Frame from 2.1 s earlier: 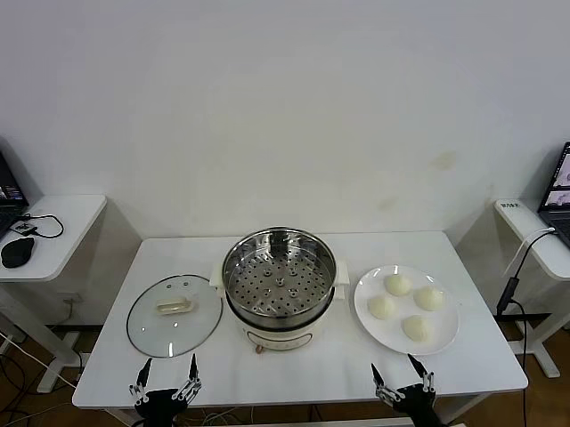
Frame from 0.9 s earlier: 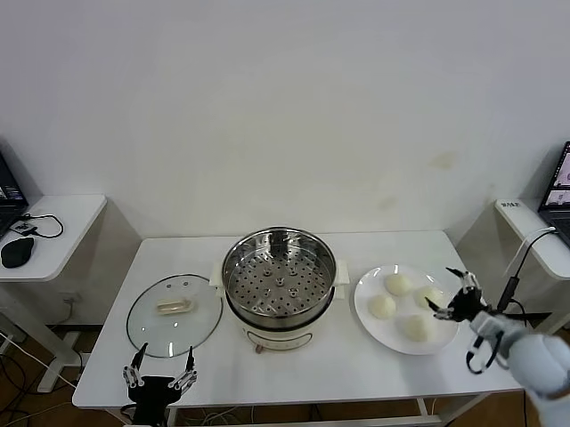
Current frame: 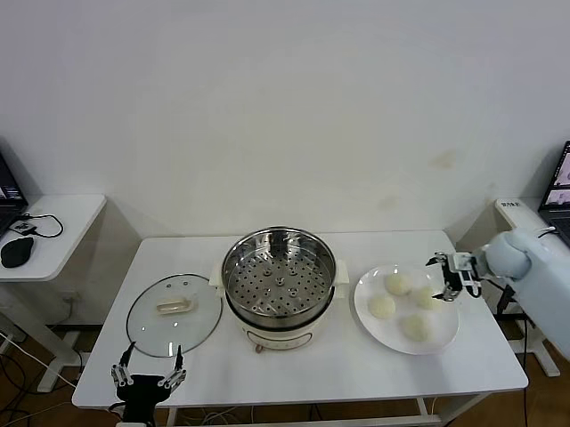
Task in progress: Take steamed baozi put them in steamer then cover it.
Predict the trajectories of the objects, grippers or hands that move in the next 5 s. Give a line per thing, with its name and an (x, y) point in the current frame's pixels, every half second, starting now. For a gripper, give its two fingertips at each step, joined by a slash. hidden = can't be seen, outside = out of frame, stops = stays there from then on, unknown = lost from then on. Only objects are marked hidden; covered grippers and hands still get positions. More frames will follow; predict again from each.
white baozi: (397, 284) (397, 284) (397, 284) (397, 284) (397, 284) (398, 280) (378, 262) (345, 234) (305, 225) (280, 240) (275, 248)
robot's left gripper: (138, 343)/(181, 347) (135, 345)/(178, 349) (133, 348)/(177, 351) (132, 347)/(176, 351) (132, 346)/(176, 349) (134, 344)/(178, 348) (136, 341)/(180, 345) (136, 338)/(181, 343) (127, 336)/(172, 339) (121, 335)/(166, 337) (121, 333)/(167, 335)
robot's right gripper: (423, 268)/(428, 297) (407, 271)/(414, 298) (399, 273)/(405, 299) (399, 275)/(405, 296) (402, 274)/(407, 293) (401, 274)/(405, 290) (395, 245)/(400, 261) (350, 204)/(357, 222) (293, 218)/(303, 235) (274, 234)/(288, 247) (270, 240)/(288, 253)

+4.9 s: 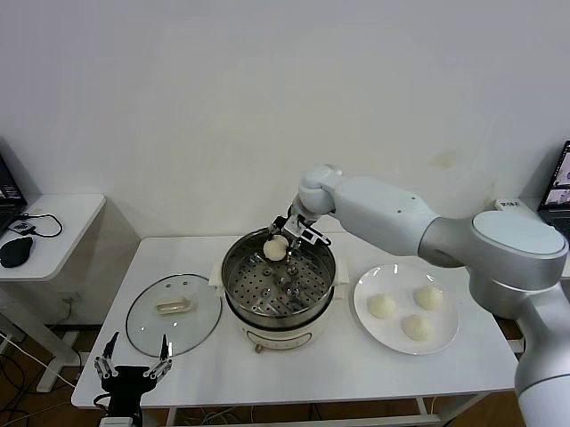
white baozi: (381, 306) (381, 306) (381, 306) (381, 306) (381, 306) (381, 306) (381, 305) (383, 300) (361, 284) (323, 260) (286, 237)
robot's left gripper: (122, 333)/(167, 336) (121, 332)/(167, 335) (119, 324)/(165, 328) (114, 319)/(160, 323) (108, 322)/(155, 326) (106, 325)/(152, 329) (105, 324)/(151, 328) (105, 323)/(152, 327) (107, 319)/(154, 323) (110, 313)/(157, 318) (98, 311)/(146, 315)
robot's right gripper: (271, 241)/(287, 252) (271, 233)/(296, 252) (320, 214)/(338, 242) (383, 239)/(393, 270) (388, 274)/(397, 304) (382, 292)/(390, 321) (381, 294)/(387, 318) (384, 294)/(388, 313) (389, 263)/(393, 282) (347, 215)/(351, 237) (284, 231)/(286, 253)

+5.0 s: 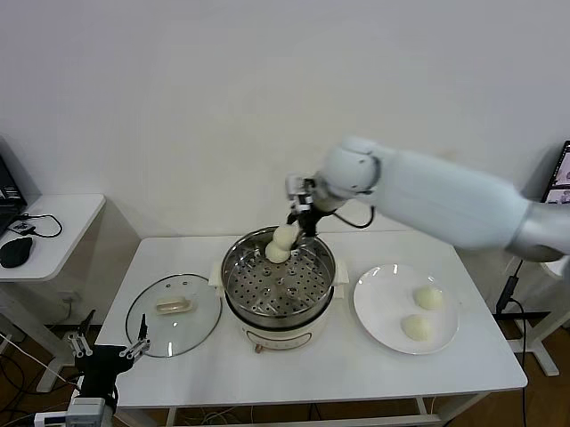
white baozi: (286, 237) (259, 264) (251, 273) stops
white baozi: (416, 327) (416, 327) (416, 327) (416, 327) (416, 327) (416, 327) (416, 327) (416, 327) (415, 326) (415, 318) (411, 272)
robot's right gripper: (284, 231)/(286, 253) (261, 256)/(263, 278) (255, 262)/(256, 284) (264, 244)/(268, 275) (331, 232)/(342, 264) (401, 267)/(415, 300) (424, 300)/(437, 332) (419, 308)/(429, 338) (412, 315)/(420, 340) (413, 309)/(419, 329) (405, 258)/(410, 279)

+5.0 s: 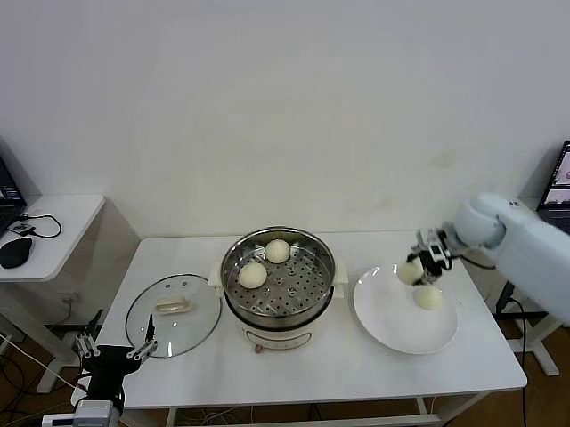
white baozi: (411, 272) (365, 277) (319, 281) (273, 286) (274, 296) stops
robot's left gripper: (105, 311)/(153, 316) (100, 310)/(148, 314) (88, 311)/(137, 314) (84, 312)/(134, 314) (83, 311)/(134, 314) (83, 308)/(133, 311) (86, 302)/(136, 306) (94, 300)/(143, 305) (93, 306)/(142, 311) stops
robot's right gripper: (405, 258)/(410, 279) (346, 213)/(353, 235) (285, 247)/(297, 268) (265, 280)/(283, 296) (264, 293)/(286, 307) (267, 270)/(297, 291) (328, 231)/(347, 261) (407, 249)/(416, 281) (437, 274)/(443, 304) (432, 281)/(436, 309) (429, 286)/(431, 309)

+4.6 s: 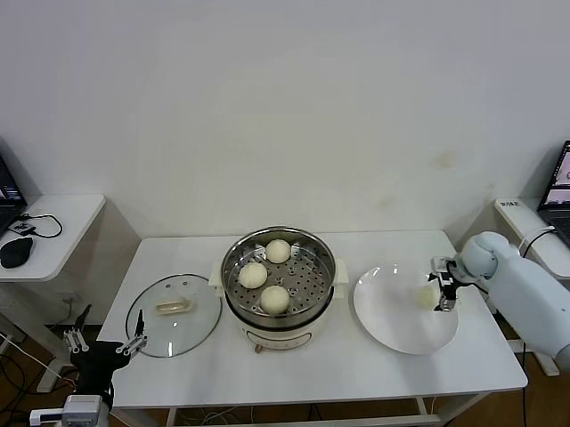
white baozi: (428, 298) (429, 292) (430, 286) (395, 258) (352, 235) (315, 256) (302, 266) stops
robot's right gripper: (431, 282)/(434, 310) (429, 286)/(431, 308) (431, 280)/(434, 299) (411, 235)/(414, 256) (346, 226)/(349, 250) (313, 249)/(314, 272) (305, 259)/(304, 280) (306, 250)/(304, 280) (309, 233)/(303, 264) (314, 210)/(296, 240) (368, 213)/(337, 233)

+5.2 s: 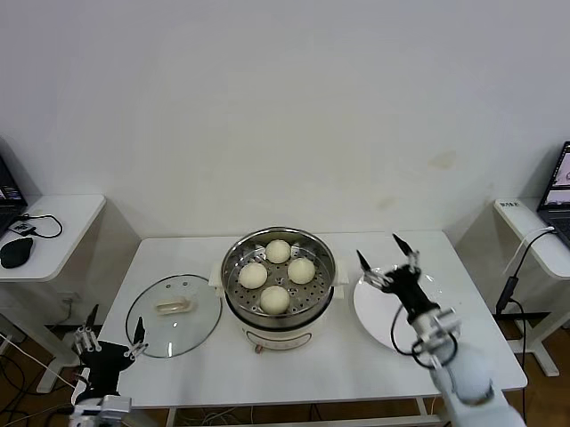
glass lid with cream handle: (175, 316) (175, 316) (175, 316) (175, 316) (174, 315) (173, 314) (168, 312) (157, 307) (146, 302) (137, 290) (153, 272)
robot's left gripper: (101, 307)/(144, 318) (142, 304)/(159, 326) (157, 298)/(163, 320) (163, 287)/(166, 309) (161, 279)/(164, 301) (162, 274)/(168, 296) (164, 278)/(169, 294) (163, 285)/(164, 288) (151, 279)/(152, 281) (123, 260)/(124, 262) (142, 237)/(144, 239)
robot's right gripper: (396, 235)/(362, 249) (455, 281)/(416, 286) (475, 302)/(434, 303) (479, 312)/(438, 312) (477, 318)/(436, 319) (471, 322)/(431, 323) (468, 324)/(428, 325) (466, 323)/(425, 325) (462, 321)/(421, 324) (461, 322)/(420, 325) (453, 324)/(413, 329)

